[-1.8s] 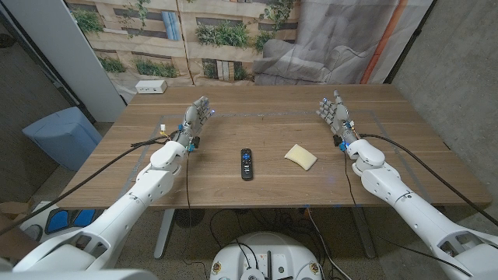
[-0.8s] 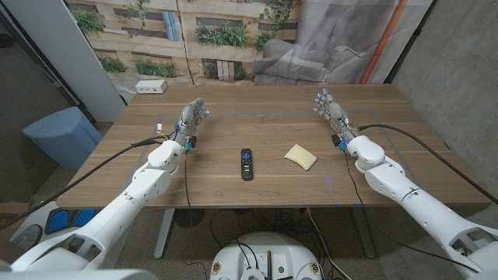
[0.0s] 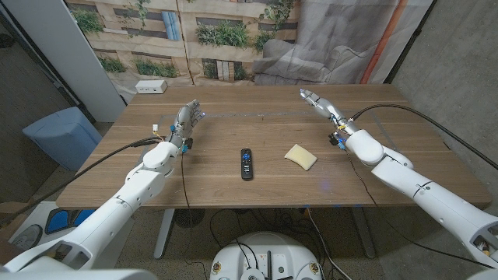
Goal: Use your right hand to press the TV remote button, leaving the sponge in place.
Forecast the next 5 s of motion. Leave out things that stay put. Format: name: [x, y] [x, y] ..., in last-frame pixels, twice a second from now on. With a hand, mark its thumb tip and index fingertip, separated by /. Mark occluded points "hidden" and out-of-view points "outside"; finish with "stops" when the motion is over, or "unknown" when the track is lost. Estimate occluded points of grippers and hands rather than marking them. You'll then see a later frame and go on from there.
right robot hand: [302, 94]/[301, 90] [288, 103]/[286, 96] [275, 112]/[272, 103] [267, 121]/[263, 112] [263, 129]/[258, 119] [258, 137]/[253, 127] [254, 142]/[250, 132] [251, 148]/[247, 137] [248, 153]/[245, 142] [246, 156]/[245, 144] [247, 158]/[245, 147]

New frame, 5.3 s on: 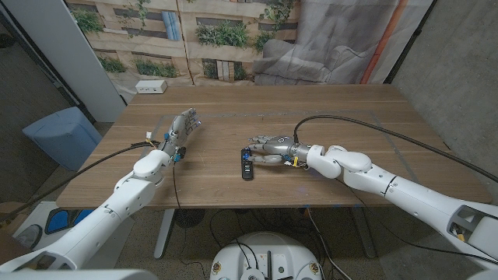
right robot hand: [247, 159]/[246, 147] [248, 160]/[247, 148] [249, 161]/[247, 148] [251, 162]/[248, 148] [254, 162]/[249, 148] [253, 162]/[248, 147] [251, 161]/[247, 147] [249, 161]/[247, 146] [251, 150]/[249, 137] [253, 139]/[251, 128] [254, 128]/[253, 118]

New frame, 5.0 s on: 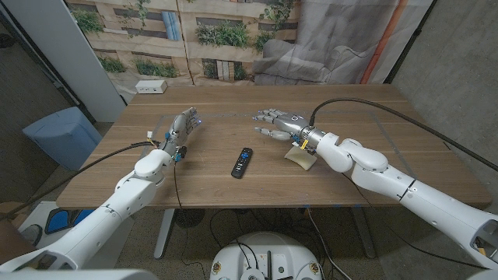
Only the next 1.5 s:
right robot hand: [254, 128]/[253, 118] [264, 112]/[263, 105] [279, 100]/[278, 96] [291, 96]/[289, 92]

